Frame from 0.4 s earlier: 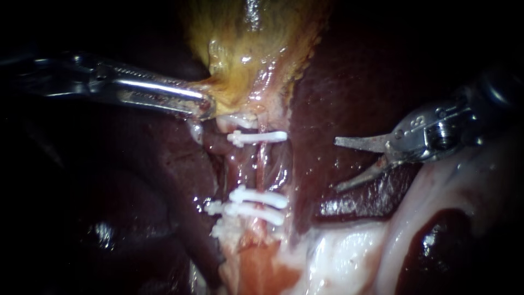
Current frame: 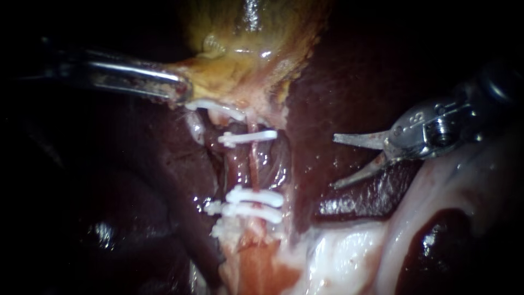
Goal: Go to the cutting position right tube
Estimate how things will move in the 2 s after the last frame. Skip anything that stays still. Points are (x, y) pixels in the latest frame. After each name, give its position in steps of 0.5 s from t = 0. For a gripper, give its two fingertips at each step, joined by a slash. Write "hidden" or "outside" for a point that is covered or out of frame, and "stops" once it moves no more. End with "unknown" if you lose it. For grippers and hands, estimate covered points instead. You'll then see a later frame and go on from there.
thin tube with white clips: (254, 169) (242, 164) (242, 164) (242, 164) (238, 163)
left gripper: (191, 87)/(185, 100) (168, 70)/(163, 84) (169, 71)/(164, 84) stops
right gripper: (333, 137)/(333, 185) (324, 128)/(323, 177) (268, 129)/(263, 173) (230, 139)/(224, 176) (200, 144)/(192, 177)

